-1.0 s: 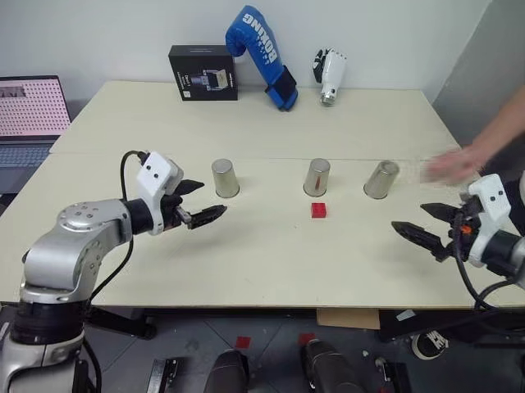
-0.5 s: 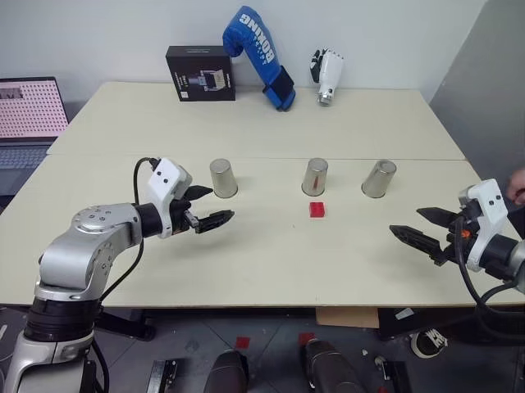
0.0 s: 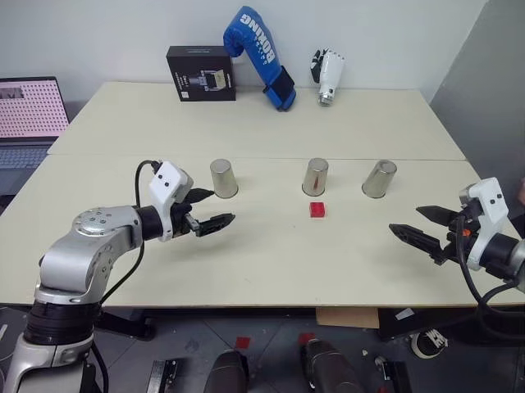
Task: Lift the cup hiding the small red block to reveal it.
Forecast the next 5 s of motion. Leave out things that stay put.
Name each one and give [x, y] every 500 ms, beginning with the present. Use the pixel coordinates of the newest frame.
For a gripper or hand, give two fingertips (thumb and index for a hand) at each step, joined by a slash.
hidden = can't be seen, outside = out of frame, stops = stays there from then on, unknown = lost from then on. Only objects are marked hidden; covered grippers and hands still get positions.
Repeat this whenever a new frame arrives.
steel cup: [315, 177] [315, 177] [315, 177] [316, 188] [301, 185] [257, 166] [231, 181] [237, 180] [242, 178] [245, 176] [212, 167]
steel cup: [224, 179] [224, 179] [224, 179] [224, 179] [240, 179] [277, 179] [299, 179] [303, 179] [307, 179] stops
small red block: [317, 210] [317, 210] [317, 210] [317, 210] hidden hidden hidden hidden hidden hidden [244, 187]
left gripper: [215, 192]/[235, 215] [216, 192]/[236, 216] [217, 191]/[237, 214] [216, 190]/[237, 214] [216, 189]/[236, 213] [210, 190]/[231, 214] [205, 188]/[229, 209] [213, 183]/[240, 196] [228, 175]/[257, 183] [235, 172]/[262, 176] [203, 163]/[230, 166]
right gripper: [416, 209]/[389, 225] [414, 210]/[387, 226] [414, 209]/[388, 225] [415, 210]/[388, 225] [415, 210]/[387, 226] [412, 209]/[386, 226] [395, 207]/[371, 228] [361, 202]/[341, 230] [354, 199]/[333, 228] [356, 198]/[332, 226] [354, 198]/[331, 224]
human hand on the left: [523, 205]/[519, 198] [522, 206]/[514, 200] [509, 154]/[491, 146] [340, 182]/[307, 176] [313, 191]/[286, 181] [269, 173]/[244, 160] [243, 190]/[215, 183] outside outside [512, 199]/[505, 193] [496, 188]/[486, 181]
human hand on the right: outside outside outside outside [313, 132]/[296, 137] [284, 174]/[266, 184] [345, 167]/[328, 173] [445, 149]/[436, 146] outside outside outside

